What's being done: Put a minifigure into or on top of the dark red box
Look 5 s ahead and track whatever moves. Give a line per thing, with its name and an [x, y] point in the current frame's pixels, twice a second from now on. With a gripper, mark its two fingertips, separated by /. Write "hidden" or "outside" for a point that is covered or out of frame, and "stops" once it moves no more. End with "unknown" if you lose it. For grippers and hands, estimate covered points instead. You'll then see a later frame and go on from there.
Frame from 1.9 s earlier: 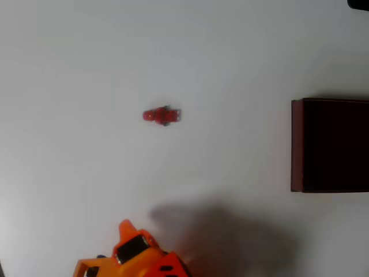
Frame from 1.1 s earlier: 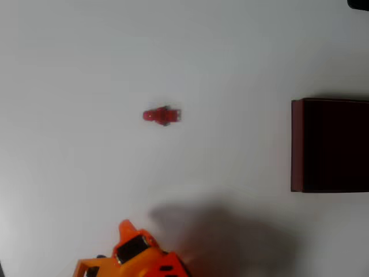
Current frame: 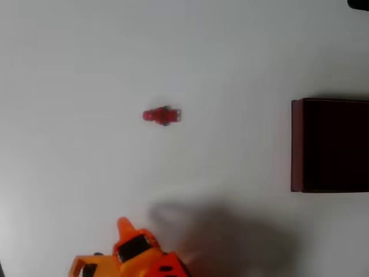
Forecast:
gripper: [128, 223]/[126, 221] [121, 210]/[121, 198] [141, 196]/[141, 178] [173, 173]/[175, 154] [179, 156]/[183, 137] [172, 145]/[175, 125] [172, 138]/[173, 118] [171, 132]/[172, 112] [171, 127]/[171, 108] [169, 128]/[169, 110] [174, 127]/[174, 110]

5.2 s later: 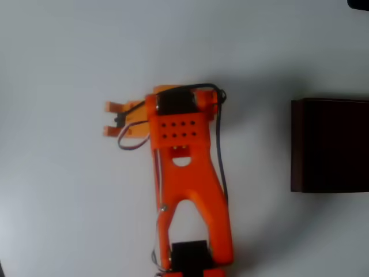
gripper: [176, 126]/[176, 110] [174, 129]/[174, 116] [173, 130]/[173, 127] [180, 135]/[184, 120] [171, 143]/[180, 130] [155, 147]/[164, 134] [148, 142]/[157, 129] [152, 141]/[161, 128] [147, 142]/[156, 129] [146, 143]/[150, 138] [159, 147]/[163, 141]

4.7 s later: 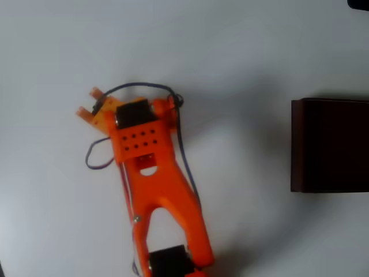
gripper: [146, 144]/[150, 138] [180, 149]/[184, 143] [261, 174]/[267, 169] [328, 174]/[334, 171] [346, 166]/[362, 159] [313, 159]/[331, 145] [201, 176]/[212, 158] [159, 198]/[159, 197] [141, 201]/[141, 201] [117, 209]/[117, 209] [125, 227]/[124, 226]

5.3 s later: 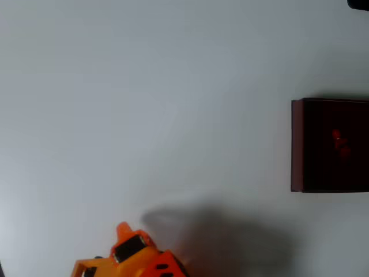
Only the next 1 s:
gripper: [125, 227]/[125, 226] [132, 228]/[132, 228] [140, 221]/[140, 221]

